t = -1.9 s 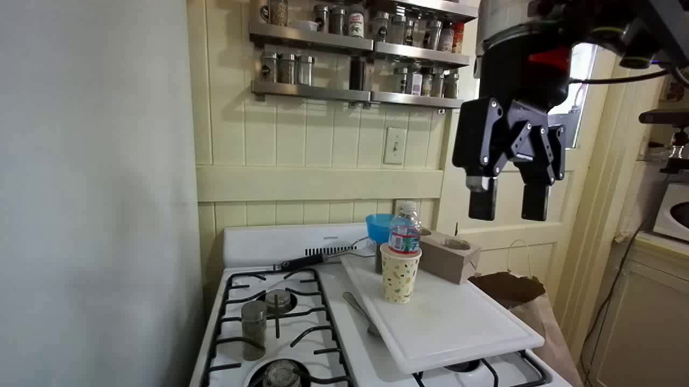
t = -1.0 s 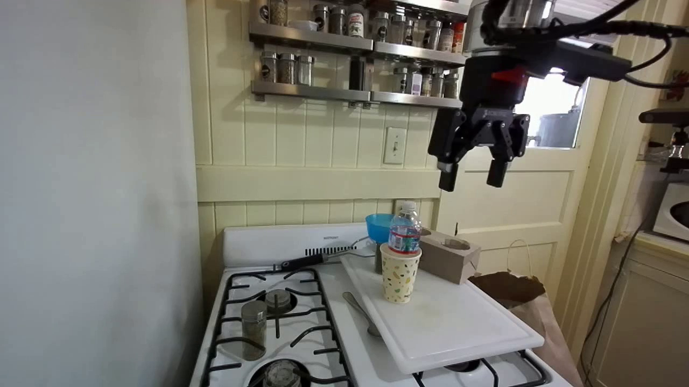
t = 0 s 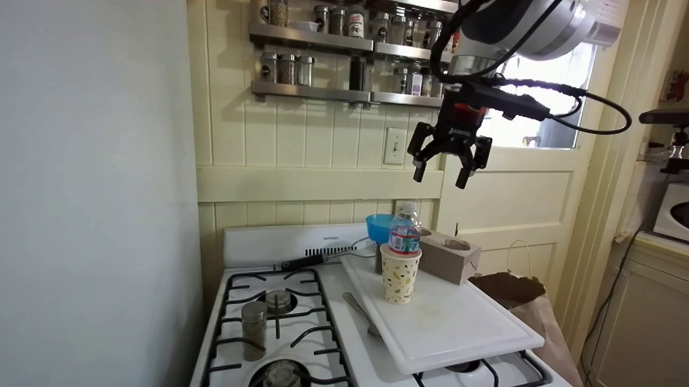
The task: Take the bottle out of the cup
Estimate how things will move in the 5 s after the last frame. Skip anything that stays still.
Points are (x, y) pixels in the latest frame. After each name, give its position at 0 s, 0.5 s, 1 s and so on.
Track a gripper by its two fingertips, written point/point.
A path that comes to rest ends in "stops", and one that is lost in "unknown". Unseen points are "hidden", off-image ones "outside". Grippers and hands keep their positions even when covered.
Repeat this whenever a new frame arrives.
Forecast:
clear plastic water bottle: (404, 247) (404, 247) (404, 247) (404, 247) (404, 247) (404, 247) (404, 247) (407, 235) (438, 191) (480, 176) (501, 202)
gripper: (459, 187)/(419, 182) (450, 197)/(412, 193) (440, 205)/(404, 202) (422, 206)/(397, 204) (418, 207)/(391, 205) (424, 209)/(400, 207) (418, 209)/(405, 208) (418, 203)/(405, 202) (456, 148)/(442, 147) (510, 105)/(494, 103) (529, 155)/(513, 151)

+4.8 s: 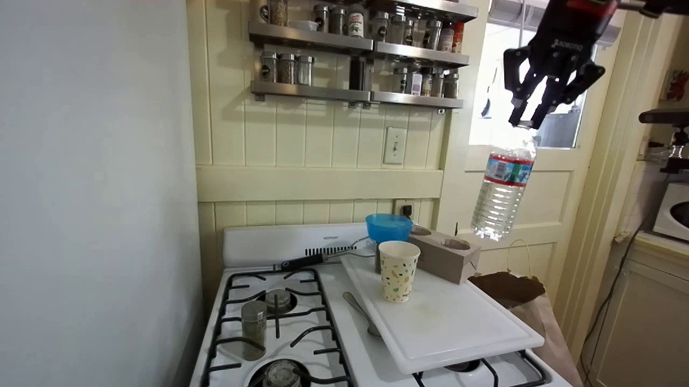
clear plastic water bottle: (504, 183) (496, 231) (498, 258) (502, 268) (499, 273) stops
gripper: (531, 128)/(514, 125) (522, 189)/(507, 184) (523, 216)/(507, 212) (523, 222)/(507, 220) (517, 222)/(501, 220) (523, 218)/(491, 214) (520, 190)/(475, 185) (491, 160)/(456, 158) (470, 153)/(442, 153) (440, 164)/(417, 165) (419, 172)/(398, 175)

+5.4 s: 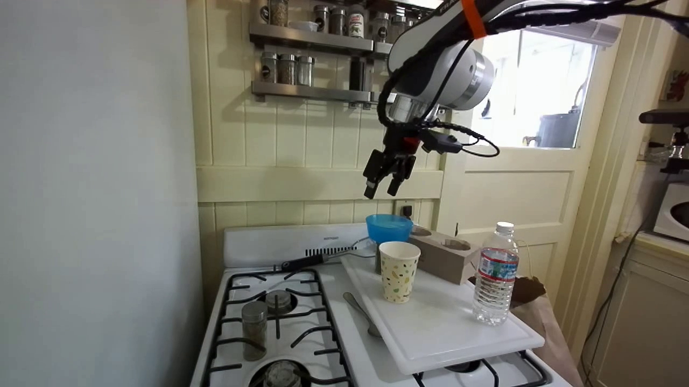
gripper: (390, 195)/(370, 198) (385, 205)/(365, 208) (396, 215)/(376, 218) (391, 226)/(371, 231) (376, 226)/(355, 230) (373, 225)/(350, 228) (372, 226)/(349, 229) stops

